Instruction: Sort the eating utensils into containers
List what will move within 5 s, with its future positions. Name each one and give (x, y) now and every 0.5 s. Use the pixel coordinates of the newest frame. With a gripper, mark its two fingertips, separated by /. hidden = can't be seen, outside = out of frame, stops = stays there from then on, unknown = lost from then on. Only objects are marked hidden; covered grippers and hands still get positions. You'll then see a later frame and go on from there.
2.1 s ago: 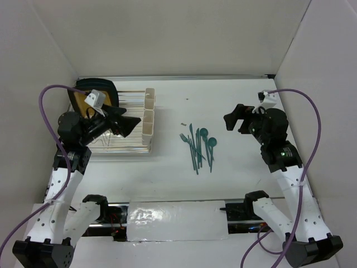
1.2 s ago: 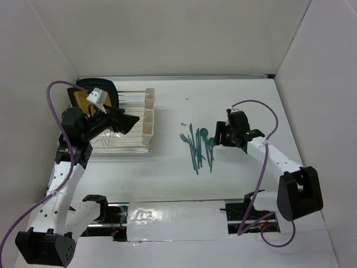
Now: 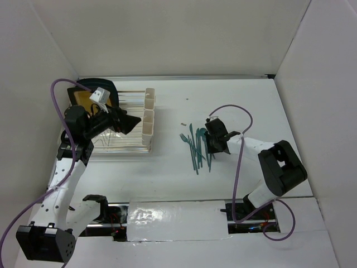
teal spoon: (205, 146) (207, 137) (189, 125) (162, 118) (145, 130) (148, 125) (146, 127) (143, 125) (142, 120) (143, 117) (146, 120)
robot's left gripper: (127, 111)/(140, 118) (128, 112)/(141, 119) (138, 116)/(146, 126) (144, 112)/(150, 120) (146, 112)/(149, 115) (142, 109)/(148, 115) (143, 110)/(144, 111) (140, 109)/(141, 110) (136, 102)/(137, 104) (143, 102)/(144, 103) (147, 108)/(148, 110)
robot's right gripper: (209, 150)/(212, 149) (209, 144)/(210, 144) (193, 132)/(194, 132) (165, 127)/(166, 126) (149, 141)/(150, 140) (152, 133)/(152, 132) (147, 137)/(148, 137) (150, 136)/(166, 129) (199, 120)/(219, 122) (214, 132)/(232, 137) (215, 138)/(232, 143)

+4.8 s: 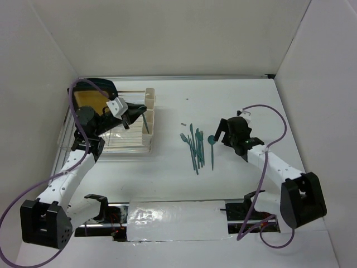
teal spoon: (144, 119) (147, 120) (147, 120) (148, 120) (153, 121) stops
teal spoon: (212, 152) (212, 152) (212, 152) (212, 152) (212, 152) (210, 152) (201, 146) (188, 141) (174, 131) (166, 127) (166, 126)
robot's left gripper: (145, 106)/(146, 108) (147, 107)/(150, 113) (140, 103)/(148, 116) (136, 100)/(146, 114) (135, 100)/(146, 115) (135, 99)/(146, 115) (141, 98)/(152, 112) (152, 99)/(158, 111) (156, 103)/(160, 110) (157, 105)/(159, 108) (158, 105)/(159, 105)
robot's right gripper: (217, 135)/(234, 141) (213, 138)/(230, 143) (213, 138)/(227, 142) (212, 143)/(223, 145) (207, 141)/(215, 143) (208, 147)/(211, 147) (203, 151)/(203, 151) (186, 136)/(186, 136) (170, 123)/(170, 123) (161, 119)/(161, 119) (160, 119)/(164, 116)

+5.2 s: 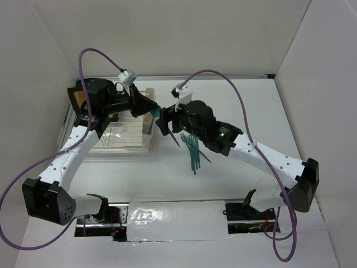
teal spoon: (166, 126) (160, 121) (154, 116) (148, 112) (145, 116) hidden hidden (153, 121) stops
teal fork: (197, 149) (197, 149) (197, 149) (197, 149) (197, 149) (197, 149) (197, 149) (198, 149) (200, 147) (198, 140) (192, 134)
robot's left gripper: (158, 105)/(158, 105) (145, 87)/(146, 88) (153, 93)/(153, 93) (148, 97)/(148, 97) (142, 99)/(143, 99) (153, 109)/(153, 110) (147, 93)/(157, 113) (138, 106)/(153, 123) (140, 128)/(152, 143) (149, 133)/(161, 144) (175, 120)/(187, 129)
robot's right gripper: (156, 121)/(173, 113) (199, 116)/(220, 116) (203, 126)/(224, 128) (209, 123)/(229, 127) (207, 128)/(226, 131) (202, 137)/(220, 138) (198, 144)/(214, 143) (198, 153)/(208, 151) (202, 152)/(204, 152) (201, 145)/(202, 144) (194, 148)/(195, 148)

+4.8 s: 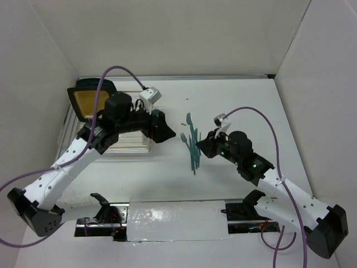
teal fork: (193, 130) (191, 139) (190, 139) (185, 139) (143, 91) (133, 86) (144, 98) (150, 106) (152, 109) stops
robot's left gripper: (164, 123)/(176, 133) (178, 121)/(191, 130) (181, 125)/(187, 129) (185, 124)/(185, 124) (142, 69)/(142, 69) (131, 74)/(131, 74) (148, 85)/(148, 85) (153, 97)/(153, 97) (156, 99)/(160, 104) (147, 76)/(163, 91) (140, 100)/(156, 114)
robot's right gripper: (197, 143)/(197, 142) (193, 150)/(193, 149) (193, 149)/(194, 149) (189, 150)/(201, 143) (194, 137)/(211, 133) (191, 138)/(209, 136) (193, 139)/(210, 137) (191, 140)/(209, 139) (192, 142)/(209, 142) (192, 145)/(210, 146) (198, 151)/(210, 151)

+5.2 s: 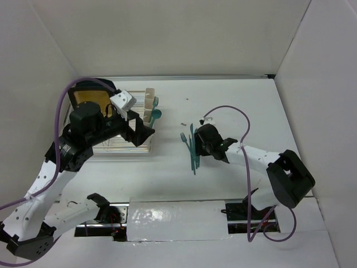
teal fork: (189, 147) (189, 147) (190, 148) (190, 147) (189, 144) (188, 146) (171, 122) (155, 97) (141, 79) (141, 92) (147, 103)
robot's left gripper: (140, 115)/(155, 129) (142, 126)/(156, 139) (143, 128)/(156, 141) (149, 132)/(162, 142) (169, 131)/(182, 138) (174, 128)/(184, 132) (183, 131)/(184, 131) (178, 96)/(178, 96) (135, 66)/(135, 67) (142, 84)/(142, 84) (146, 94)/(146, 94)
robot's right gripper: (196, 150)/(205, 149) (188, 147)/(193, 145) (188, 148)/(188, 148) (192, 147)/(192, 147) (189, 148)/(189, 148) (189, 149)/(189, 149) (189, 146)/(190, 146) (192, 138)/(210, 131) (195, 136)/(214, 131) (199, 133)/(220, 132) (201, 135)/(222, 135)

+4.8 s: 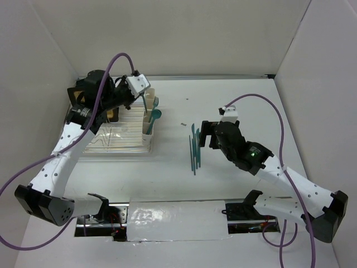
teal fork: (144, 99) (151, 108) (152, 109) (152, 110) (153, 110) (153, 110) (153, 110) (153, 110) hidden hidden hidden
teal knife: (198, 149) (198, 149) (198, 149) (198, 149) (199, 149) (201, 149) (199, 146) (197, 142) (196, 142) (195, 139) (174, 96)
robot's left gripper: (144, 90)/(144, 90) (152, 102)/(152, 102) (153, 99)/(157, 107) (138, 76)/(154, 91) (140, 116)/(153, 127) (142, 127)/(155, 137) (144, 130)/(157, 139) (167, 136)/(178, 145) (182, 134)/(195, 138) (196, 129)/(197, 129) (194, 105)/(194, 105)
robot's right gripper: (200, 134)/(221, 134) (204, 136)/(224, 136) (203, 136)/(223, 136) (196, 147)/(215, 146) (198, 150)/(209, 149) (200, 153)/(206, 152) (202, 149)/(202, 149) (199, 142)/(199, 142) (196, 143)/(196, 143) (196, 145)/(196, 145) (195, 128)/(213, 125)

